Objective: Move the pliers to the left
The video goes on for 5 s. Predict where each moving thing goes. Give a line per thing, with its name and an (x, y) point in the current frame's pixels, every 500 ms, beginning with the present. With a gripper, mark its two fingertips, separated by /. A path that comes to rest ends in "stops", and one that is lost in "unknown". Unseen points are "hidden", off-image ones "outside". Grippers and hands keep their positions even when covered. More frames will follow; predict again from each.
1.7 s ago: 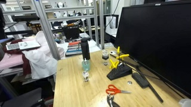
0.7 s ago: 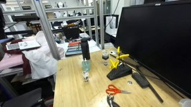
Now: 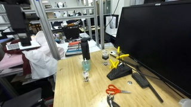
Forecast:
gripper: (27, 46)/(28, 41) (53, 56)/(50, 49) (53, 55)/(51, 48) (77, 77)/(77, 64) (82, 83)/(84, 69) (82, 83)/(84, 69) (90, 87)/(95, 73) (100, 99)/(108, 84) (100, 98)/(108, 84) (102, 99)/(114, 90) (106, 105)/(119, 99)

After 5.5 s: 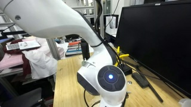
red-handled pliers: hidden hidden hidden hidden (112, 106) (109, 102) (108, 98) (103, 97) (98, 98) (97, 100) (97, 101)
gripper: (107, 105)/(121, 100) (102, 106)/(115, 101) (107, 105)/(115, 101) (109, 103)/(114, 101) (106, 102)/(110, 99) (97, 99)/(100, 95) (93, 94)/(96, 90) (87, 100)/(88, 95) (85, 103)/(85, 97) (84, 106)/(83, 96) outside/(84, 92)

